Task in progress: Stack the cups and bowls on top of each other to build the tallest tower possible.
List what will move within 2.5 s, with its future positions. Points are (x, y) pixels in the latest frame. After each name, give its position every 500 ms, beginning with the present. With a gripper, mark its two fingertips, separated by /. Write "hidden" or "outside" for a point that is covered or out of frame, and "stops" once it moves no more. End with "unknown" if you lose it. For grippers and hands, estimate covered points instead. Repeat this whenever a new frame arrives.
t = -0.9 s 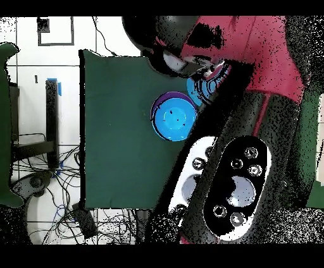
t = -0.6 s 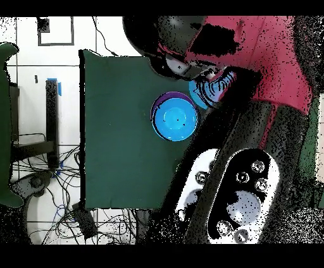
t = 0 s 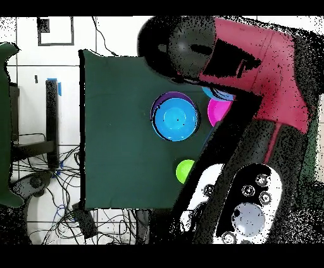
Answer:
light blue cup: (219, 83) (219, 86) (219, 86) (217, 84) (212, 83) (207, 87)
gripper: (221, 57)/(221, 57) (220, 61)/(220, 61) (220, 61)/(220, 61) (218, 58)/(218, 58) (211, 58)/(211, 58) (205, 67)/(205, 67)

